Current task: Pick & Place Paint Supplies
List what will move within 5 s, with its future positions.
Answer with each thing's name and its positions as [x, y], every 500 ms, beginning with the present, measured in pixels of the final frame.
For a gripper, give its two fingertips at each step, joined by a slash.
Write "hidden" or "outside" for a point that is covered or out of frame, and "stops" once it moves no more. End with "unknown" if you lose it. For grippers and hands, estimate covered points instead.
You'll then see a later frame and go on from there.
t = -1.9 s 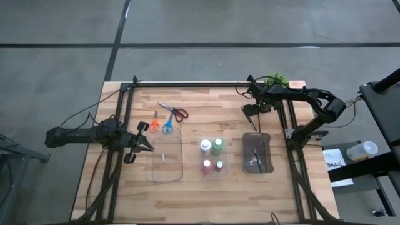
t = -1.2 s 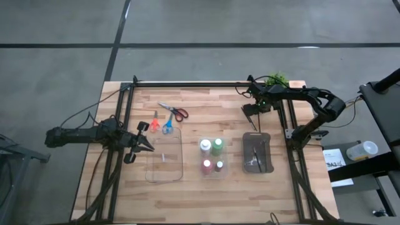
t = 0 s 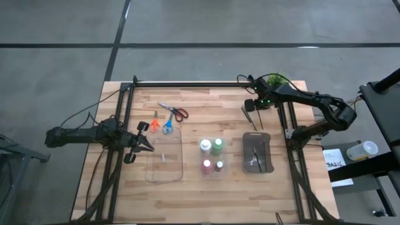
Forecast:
thin paintbrush with gold tip: [259, 114] [257, 109] [255, 111] [253, 125] [252, 140] [254, 145] [256, 151] [258, 155] stops
robot's right gripper: [256, 107]/[256, 107] [255, 101]/[255, 101] [253, 102]/[253, 102] [248, 116]/[249, 116] [248, 134]/[248, 134] [251, 147]/[251, 147] [253, 146]/[253, 146] [254, 147]/[254, 147] [256, 146]/[256, 146] [258, 150]/[258, 150] [257, 150]/[257, 150]

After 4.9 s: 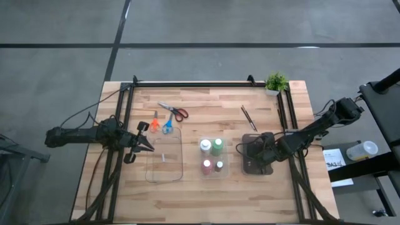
robot's right gripper: [257, 150]/[257, 150] [255, 150]/[258, 150] [253, 150]/[257, 149] [251, 139]/[255, 137] [256, 116]/[260, 115] [252, 109]/[256, 107] [249, 113]/[252, 111] [246, 114]/[249, 112] [245, 114]/[248, 113] [245, 115]/[248, 113] [245, 111]/[248, 109]

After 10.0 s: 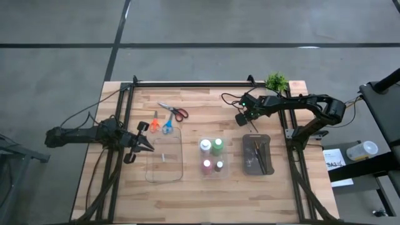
long black paintbrush with gold tip: [248, 119] [249, 117] [247, 116] [244, 115] [240, 129] [248, 148] [251, 155] [251, 156] [250, 156] [249, 158] [248, 159]
robot's right gripper: [248, 117]/[248, 117] [247, 115]/[248, 115] [242, 108]/[242, 108] [242, 104]/[242, 104] [239, 127]/[239, 127] [246, 144]/[246, 144] [250, 151]/[250, 151] [252, 150]/[252, 150] [250, 150]/[251, 150] [250, 153]/[250, 153] [249, 154]/[249, 154]

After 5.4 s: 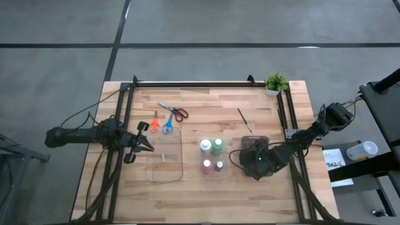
robot's right gripper: [249, 154]/[249, 154] [248, 154]/[248, 154] [246, 154]/[250, 154] [245, 152]/[249, 151] [246, 139]/[249, 137] [246, 120]/[250, 118] [246, 115]/[250, 112] [243, 118]/[247, 115] [242, 120]/[245, 118] stops

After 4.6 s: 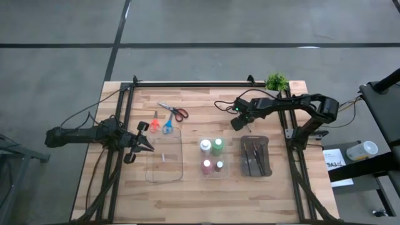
black paintbrush with silver ferrule: [245, 120] [244, 120] [243, 117] [242, 124] [242, 130] [245, 142] [249, 151] [252, 157] stops
robot's right gripper: [242, 120]/[244, 119] [244, 120]/[244, 119] [242, 116]/[242, 116] [239, 108]/[239, 108] [239, 120]/[239, 120] [245, 143]/[245, 143] [250, 154]/[251, 154] [251, 156]/[251, 156] stops

